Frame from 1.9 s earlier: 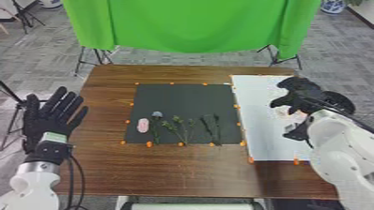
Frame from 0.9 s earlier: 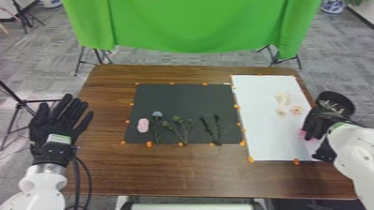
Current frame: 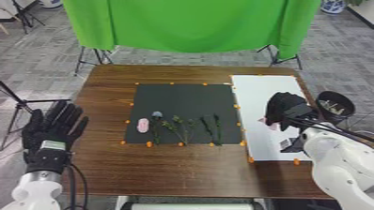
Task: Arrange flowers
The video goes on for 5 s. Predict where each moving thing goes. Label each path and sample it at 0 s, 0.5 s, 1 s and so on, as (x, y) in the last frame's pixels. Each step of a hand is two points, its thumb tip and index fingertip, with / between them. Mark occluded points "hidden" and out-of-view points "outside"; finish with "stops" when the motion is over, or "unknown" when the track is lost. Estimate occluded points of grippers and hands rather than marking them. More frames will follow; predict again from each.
pink lily flower: (270, 121) (232, 122) (195, 122) (172, 123) stops
small pale flower with yellow centre: hidden hidden hidden (282, 112) (282, 112) (282, 112) (282, 112) hidden hidden hidden (206, 103)
left robot hand: (37, 111)/(63, 102) (45, 110)/(70, 102) (53, 109)/(77, 102) (59, 110)/(82, 102) (60, 111)/(82, 104) (55, 109)/(79, 101) (51, 104)/(76, 96) (52, 99)/(76, 91) (53, 93)/(77, 86) (53, 97)/(77, 90) (53, 102)/(77, 95)
right robot hand: (269, 123)/(267, 117) (231, 123)/(228, 118) (194, 124)/(190, 118) (171, 124)/(167, 118) (170, 119)/(169, 108) (211, 101)/(217, 87) (273, 93)/(282, 83) (275, 106)/(283, 98) (277, 119)/(283, 113) (242, 113)/(246, 106) (204, 104)/(208, 97)

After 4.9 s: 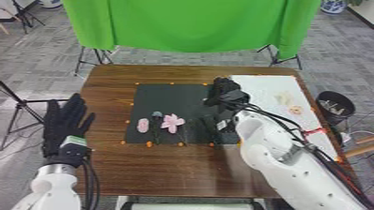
small pale flower with yellow centre: (207, 101) (200, 109) (192, 116) (186, 122) stops
peach daisy flower: (296, 110) (296, 110) (296, 110) (296, 110) (296, 110) (296, 110) hidden hidden hidden (210, 119) (210, 119)
right robot hand: (206, 103)/(210, 96) (197, 107)/(202, 101) (188, 112)/(194, 105) (193, 115)/(201, 108) (256, 113)/(265, 103) (292, 114)/(299, 105) (279, 113)/(280, 106) (255, 107)/(254, 101) (236, 114)/(235, 107) (217, 121)/(215, 113) (218, 116)/(218, 105)

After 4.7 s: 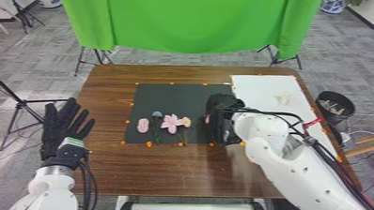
large cream-white flower: (284, 99) (284, 99) (284, 99) (282, 100) (277, 108) (251, 118) (226, 125) stops
left robot hand: (50, 105)/(72, 100) (52, 105)/(75, 99) (58, 100)/(81, 94) (65, 94)/(89, 88) (64, 98)/(89, 91) (63, 102)/(87, 94) (63, 105)/(86, 98) (63, 105)/(85, 98) (55, 102)/(79, 95) (42, 103)/(67, 95) (29, 102)/(55, 94)
right robot hand: (210, 124)/(207, 116) (223, 112)/(225, 98) (253, 103)/(259, 87) (282, 102)/(290, 90) (271, 109)/(277, 102) (247, 118)/(251, 111) (225, 127)/(227, 117) (228, 124)/(229, 105) (237, 102)/(246, 79) (277, 87)/(282, 63) (276, 89)/(289, 61)

